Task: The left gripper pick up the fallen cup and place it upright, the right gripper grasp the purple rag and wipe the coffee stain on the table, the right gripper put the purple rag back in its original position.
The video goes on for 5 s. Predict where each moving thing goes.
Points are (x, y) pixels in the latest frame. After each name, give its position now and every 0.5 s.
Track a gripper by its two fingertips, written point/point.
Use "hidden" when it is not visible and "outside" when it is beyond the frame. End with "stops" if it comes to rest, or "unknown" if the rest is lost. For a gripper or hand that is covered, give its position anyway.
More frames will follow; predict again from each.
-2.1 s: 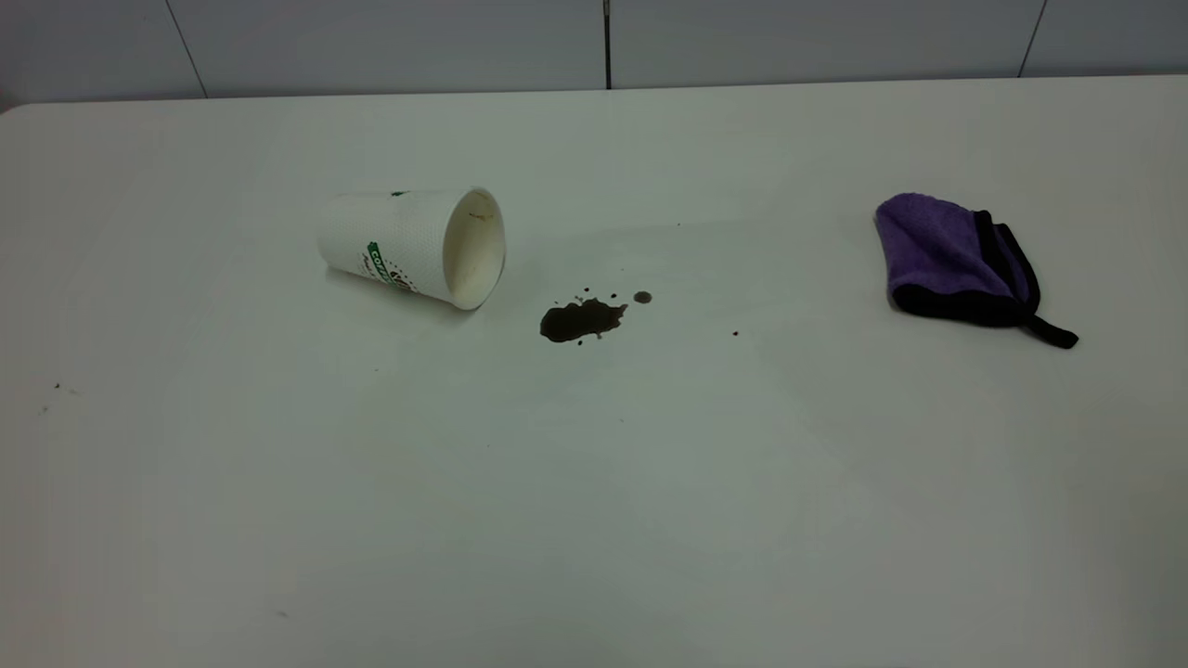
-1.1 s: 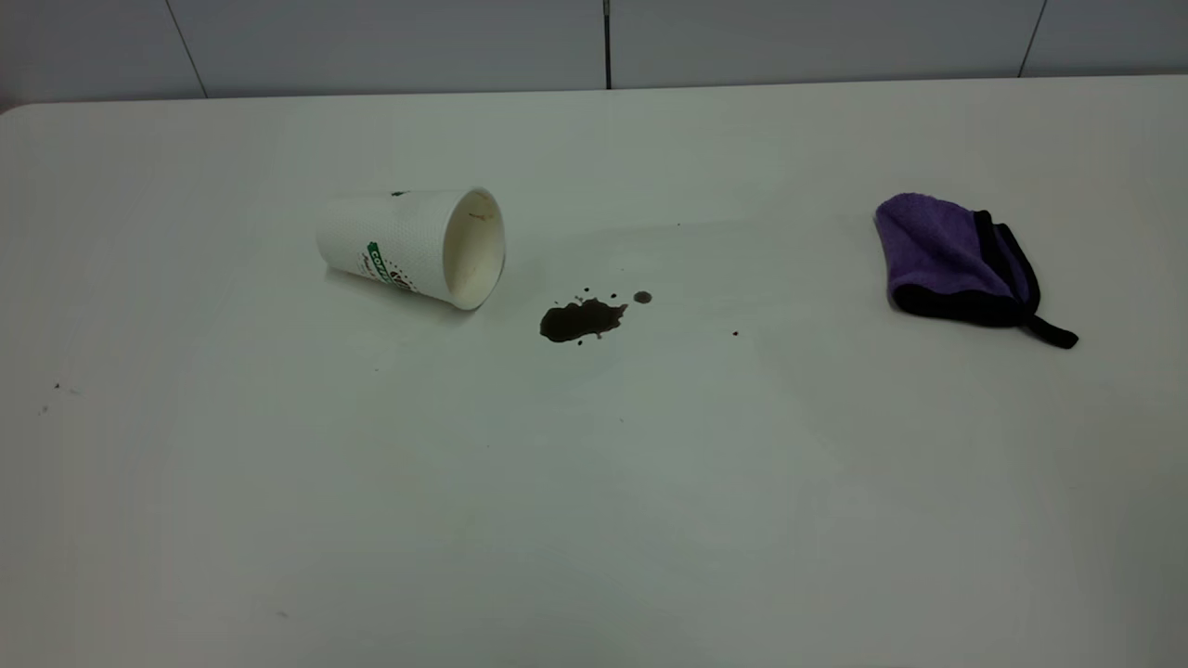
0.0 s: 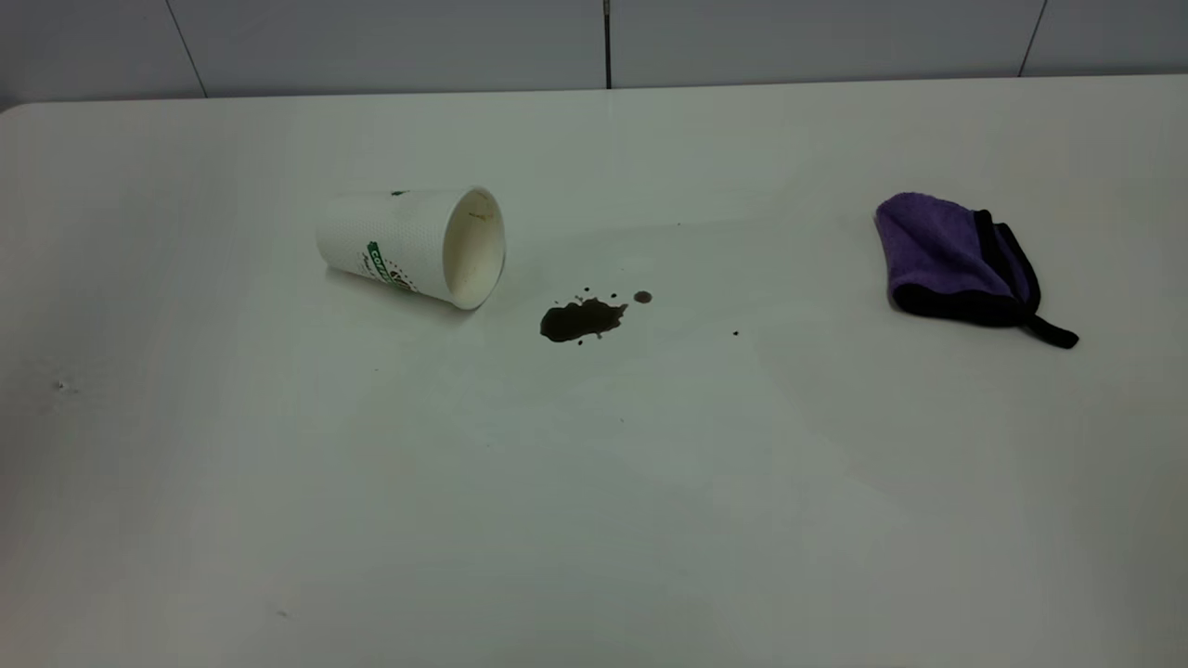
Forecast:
white paper cup: (416, 245) (407, 246) (398, 246) (388, 247) (433, 91) (392, 113) (399, 153) (408, 193) (410, 204) stops
robot's left gripper: outside (269, 91)/(365, 141) (406, 179)/(472, 233) (384, 182)/(407, 214) (390, 12)/(392, 13) (339, 69)/(340, 69) (362, 159)/(373, 158) (299, 61)/(382, 47) outside outside outside

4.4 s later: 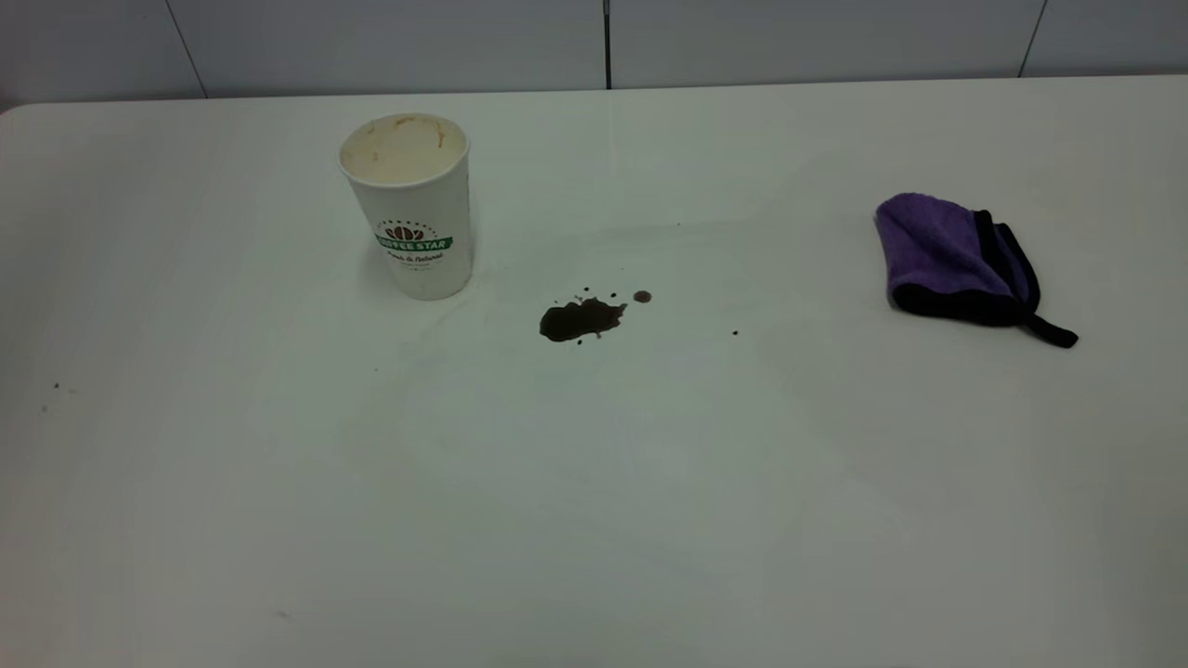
purple rag with black trim: (960, 263) (960, 263) (960, 263) (960, 263) (960, 263) (960, 263) (960, 263) (960, 263) (960, 263) (957, 266) (752, 272)
robot's right gripper: outside outside outside outside outside outside outside (944, 168)/(1031, 144) (892, 240)/(966, 220) (924, 251)/(939, 247) (728, 251)/(737, 248)

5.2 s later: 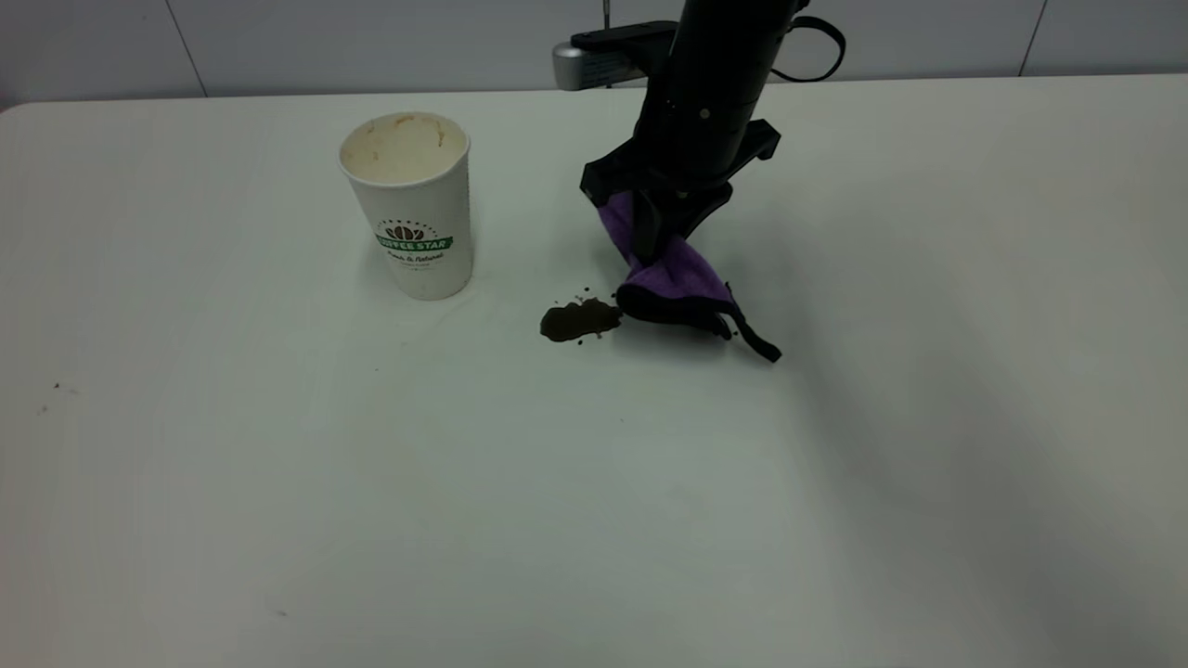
purple rag with black trim: (670, 275) (625, 288) (580, 301) (576, 302) (753, 267) (885, 256) stops
robot's right gripper: (647, 239)/(656, 236) (592, 277)/(600, 275) (505, 314)/(514, 313) (549, 267)/(558, 266) (732, 246)/(742, 245) (878, 199)/(920, 191) outside outside outside outside outside

